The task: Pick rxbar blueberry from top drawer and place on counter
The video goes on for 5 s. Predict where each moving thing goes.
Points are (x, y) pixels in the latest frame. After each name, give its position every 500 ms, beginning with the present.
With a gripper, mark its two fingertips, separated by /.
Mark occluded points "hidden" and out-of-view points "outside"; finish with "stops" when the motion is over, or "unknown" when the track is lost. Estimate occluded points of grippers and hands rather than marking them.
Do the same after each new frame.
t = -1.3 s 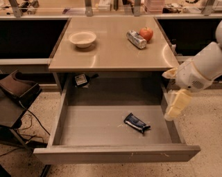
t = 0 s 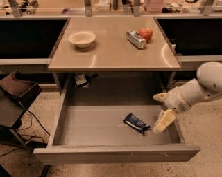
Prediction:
blue rxbar snack bar: (137, 123) (137, 123) (137, 123) (137, 123) (137, 123) (137, 123) (137, 123) (137, 121) (138, 117) (139, 113) (139, 108)
robot gripper with yellow fingers: (156, 131)/(153, 97) (148, 133)/(148, 101) (140, 135)/(143, 105) (138, 134)/(143, 105) (135, 136)/(143, 107) (133, 137)/(144, 108) (133, 130)/(143, 109) (134, 126)/(142, 110) (136, 122)/(142, 109) (137, 116)/(141, 107) (138, 111)/(141, 104)

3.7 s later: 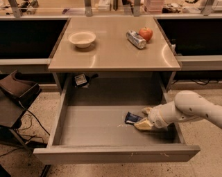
blue rxbar snack bar: (138, 120) (138, 116) (139, 111) (139, 108) (138, 108) (138, 109) (142, 106) (148, 102) (154, 95) (168, 71) (174, 59)
robot gripper with yellow fingers: (135, 125)/(142, 111) (136, 120)/(141, 108) (137, 115)/(141, 106) (138, 111)/(140, 104) (137, 111)/(139, 104) (137, 111)/(140, 105) (141, 109)/(144, 102) (148, 105)/(150, 98) (152, 100)/(155, 91) (167, 77)/(172, 66) (172, 65)/(179, 52)

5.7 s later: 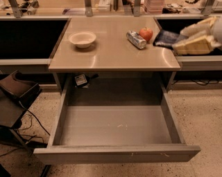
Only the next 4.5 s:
blue rxbar snack bar: (174, 41) (170, 14) (161, 6) (156, 14) (151, 22) (144, 42) (140, 53) stops
robot gripper with yellow fingers: (173, 47)/(181, 32) (168, 21)/(176, 8) (160, 10)/(166, 1) (154, 18)/(160, 8) (149, 25)/(154, 16) (142, 45)/(147, 37) (140, 55)/(145, 47) stops

